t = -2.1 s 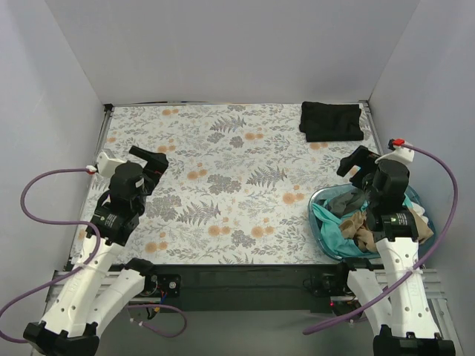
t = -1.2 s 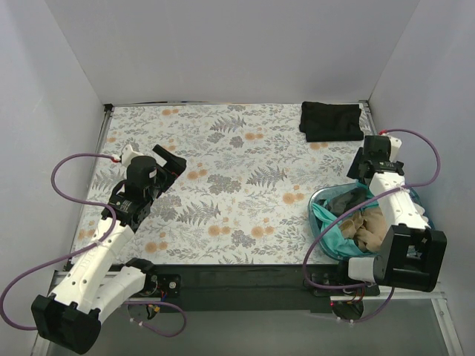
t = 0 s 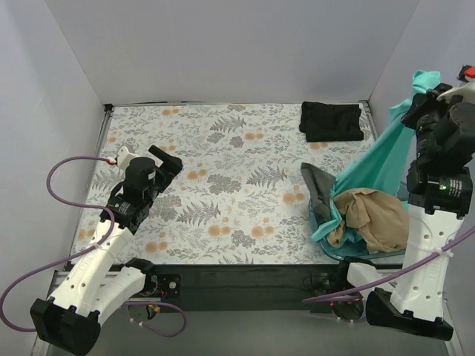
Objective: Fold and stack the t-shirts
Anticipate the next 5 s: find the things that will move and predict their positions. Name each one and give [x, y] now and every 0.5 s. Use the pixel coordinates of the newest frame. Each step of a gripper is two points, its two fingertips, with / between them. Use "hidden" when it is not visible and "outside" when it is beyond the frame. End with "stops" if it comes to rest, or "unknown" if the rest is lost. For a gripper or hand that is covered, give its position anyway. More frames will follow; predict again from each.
teal t-shirt: [375, 169] [386, 111] [334, 104] [229, 101] [214, 123] [257, 159] stops
dark grey t-shirt: [319, 190] [311, 205] stops
tan t-shirt: [375, 220] [373, 230] stops
robot's left gripper: [162, 178]/[179, 158] [161, 179]/[178, 159] [162, 180]/[179, 160] [164, 182]/[181, 162] [163, 190]/[180, 169] [171, 196]/[189, 176] [180, 192]/[198, 175] [182, 200]/[200, 183] [181, 199]/[200, 182] [189, 196]/[207, 180] [209, 175]/[216, 170]
robot's right gripper: [419, 94]/[419, 94] [441, 36]/[441, 36] outside [243, 8]/[243, 8] [235, 65]/[235, 65] [315, 153]/[317, 153] [283, 152]/[308, 148] [250, 159]/[270, 155] [261, 165]/[269, 164] [275, 162]/[275, 162] [291, 164]/[291, 164]

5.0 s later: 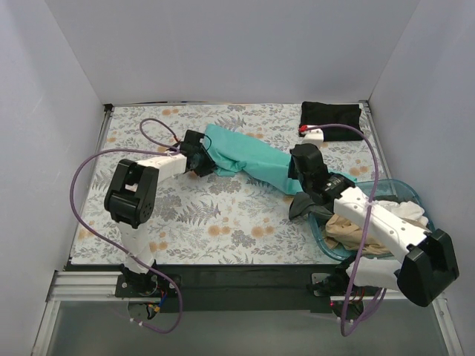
teal t-shirt: [260, 160] [258, 162] [240, 157] [225, 143] [217, 153] [212, 85] [215, 113] [211, 172] [210, 172] [209, 172] [215, 163]
robot's left gripper: [211, 172]/[215, 168] [201, 168]/[202, 167] [161, 132]/[162, 131] [97, 85]/[97, 84] [132, 52]/[133, 51] [123, 27]/[125, 26] [144, 144]/[145, 143] [146, 210]/[159, 186] [150, 191]/[164, 168] [155, 160]/[171, 141] [162, 158]/[178, 142]
robot's right gripper: [294, 162]/[294, 162] [303, 159]/[303, 159] [323, 133]/[323, 133] [351, 89]/[351, 89] [318, 64]/[318, 64] [299, 36]/[299, 36] [284, 143]/[284, 143] [273, 182]/[293, 180] [266, 176]/[287, 172] [253, 149]/[274, 145] [268, 143]/[288, 141]

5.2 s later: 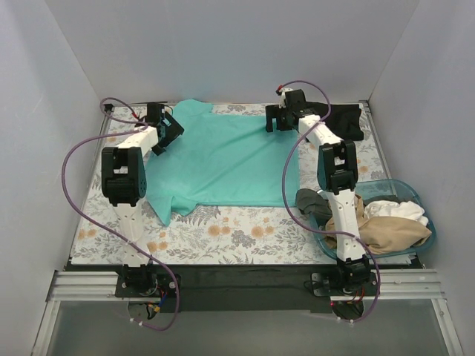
robot's left gripper: [164, 150]/[180, 135] [165, 148]/[182, 131] [181, 213]/[201, 197] [182, 214]/[189, 208] [186, 214]/[187, 213] [191, 222]/[193, 221] [180, 227]/[201, 214] [174, 219]/[196, 204] [162, 223]/[180, 204] [161, 219]/[177, 199] [151, 207]/[165, 187]
robot's right gripper: [267, 130]/[286, 128] [268, 122]/[289, 118] [272, 192]/[292, 187] [276, 189]/[296, 184] [278, 195]/[299, 190] [281, 201]/[303, 197] [279, 201]/[300, 195] [285, 198]/[308, 192] [263, 193]/[285, 185] [266, 191]/[287, 186] [258, 182]/[279, 177]

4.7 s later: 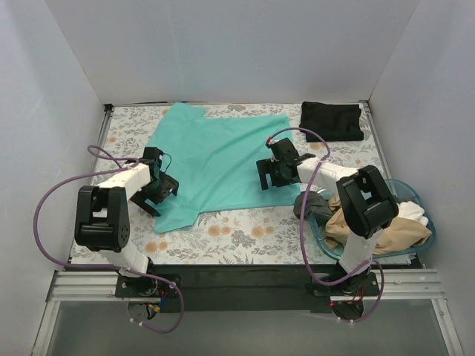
robot's left gripper: [158, 215]/[174, 195] [150, 206]/[164, 185] [149, 240]/[160, 216] [152, 232]/[153, 227] [152, 228]/[153, 227] [152, 227]/[152, 226] [152, 226]/[152, 225] [150, 216]/[150, 215] [147, 218]/[147, 217] [144, 214]/[144, 213] [148, 195]/[149, 193]
robot's right gripper: [263, 187]/[284, 182] [258, 177]/[279, 173] [268, 180]/[291, 177] [269, 185]/[291, 182] [273, 190]/[295, 189] [278, 191]/[296, 191] [283, 197]/[295, 197] [290, 198]/[290, 198] [289, 194]/[289, 194] [291, 199]/[291, 199] [288, 188]/[288, 188]

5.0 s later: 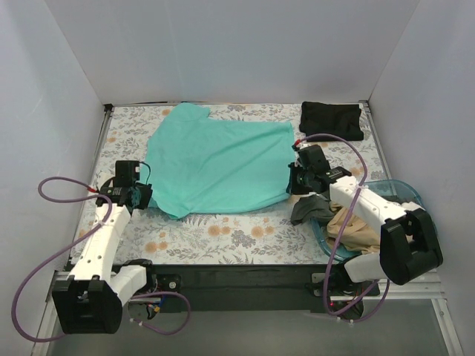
teal t-shirt: [214, 164] [214, 156] [214, 152] [215, 150] [216, 148] [217, 148] [220, 151] [216, 179] [214, 190] stops
robot's left gripper: [148, 196]/[149, 195] [152, 172]/[152, 170] [154, 156]/[154, 155] [156, 147]/[156, 146] [154, 146]/[165, 126] [154, 169]/[167, 148] [155, 185]/[167, 165] [148, 222]/[157, 198] [151, 219]/[161, 194] [170, 209]/[184, 188] [182, 195]/[198, 176]
robot's right gripper: [288, 190]/[288, 190] [291, 172]/[291, 172] [291, 162]/[291, 162] [290, 157]/[290, 157] [281, 144]/[300, 146] [273, 151]/[292, 150] [267, 166]/[285, 164] [268, 200]/[288, 196] [266, 206]/[286, 201] [265, 202]/[285, 196] [267, 200]/[287, 195]

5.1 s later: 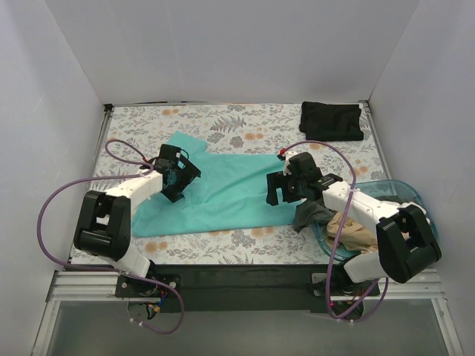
robot's left gripper: [182, 195]/[198, 176] [179, 195]/[197, 178] [168, 148]/[186, 129] [164, 134]/[184, 123] [169, 136]/[183, 133] [176, 135]/[179, 135] [177, 136]/[178, 136] [177, 136]/[178, 136] [176, 136]/[177, 136] [171, 142]/[172, 142] [168, 150]/[169, 150]
robot's right gripper: [267, 200]/[288, 195] [267, 198]/[288, 193] [279, 178]/[302, 176] [286, 177]/[309, 175] [285, 178]/[309, 176] [285, 178]/[308, 176] [282, 157]/[305, 157] [284, 153]/[295, 154] [287, 154]/[287, 154] [290, 154]/[290, 154] [291, 158]/[291, 158]

